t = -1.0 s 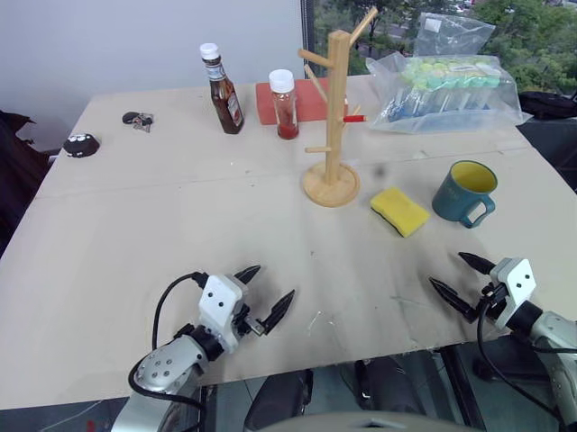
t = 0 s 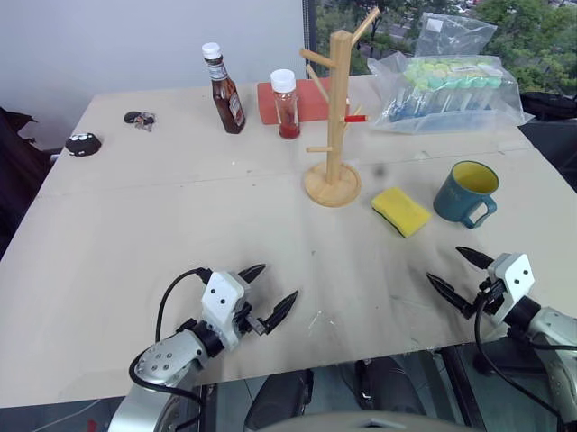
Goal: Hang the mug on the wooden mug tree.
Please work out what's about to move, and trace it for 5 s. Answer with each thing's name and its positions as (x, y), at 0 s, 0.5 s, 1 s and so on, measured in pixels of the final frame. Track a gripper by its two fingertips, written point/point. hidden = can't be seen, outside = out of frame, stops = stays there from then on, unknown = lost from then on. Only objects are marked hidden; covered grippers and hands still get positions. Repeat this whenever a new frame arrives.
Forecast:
yellow sponge: (399, 212) (401, 211) (405, 212) (446, 221) (540, 241) (539, 251) stops
teal mug with yellow interior: (465, 193) (465, 193) (465, 193) (465, 193) (465, 193) (465, 193) (465, 193) (465, 193) (459, 193) (452, 194) (439, 190)
left gripper: (266, 264)/(298, 291) (282, 236)/(313, 269) (297, 221)/(325, 260) (322, 222)/(345, 266) (371, 227)/(383, 280) (368, 220)/(382, 269) (362, 212)/(380, 260) (362, 208)/(380, 256) (358, 203)/(379, 248) (352, 197)/(377, 239) (334, 212)/(361, 250)
right gripper: (426, 274)/(455, 247) (397, 230)/(427, 207) (391, 217)/(414, 203) (437, 228)/(448, 219) (531, 248)/(541, 239) (516, 234)/(554, 212) (453, 231)/(501, 219) (463, 221)/(503, 217) (466, 210)/(492, 206) (470, 200)/(481, 195) (460, 194)/(476, 189)

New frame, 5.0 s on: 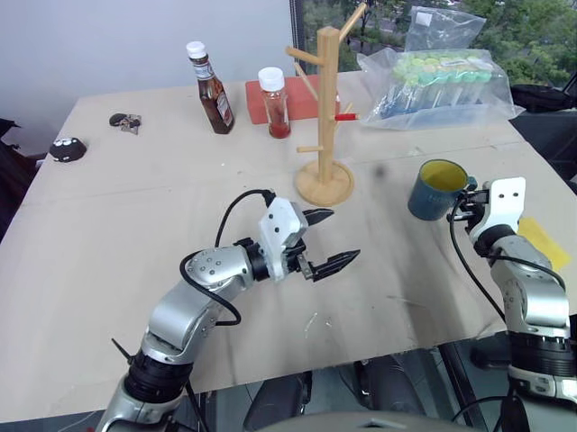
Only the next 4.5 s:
teal mug with yellow interior: (439, 190) (434, 186) (434, 186) (426, 174) (403, 147) (386, 133) (376, 141) (364, 148) (353, 150) (349, 149)
left gripper: (334, 212)/(361, 250) (334, 212)/(361, 251) (340, 205)/(367, 246) (330, 192)/(361, 229) (300, 168)/(340, 197) (279, 151)/(326, 175) (277, 150)/(325, 170) (277, 150)/(325, 169) (277, 167)/(323, 186) (281, 209)/(321, 229)
right gripper: (460, 194)/(476, 189) (454, 209)/(491, 200) (450, 198)/(473, 185) (442, 173)/(453, 164) (419, 127)/(424, 116) (399, 103)/(402, 93) (384, 110)/(388, 101) (371, 118)/(374, 109) (373, 137)/(379, 122) (402, 181)/(415, 152)

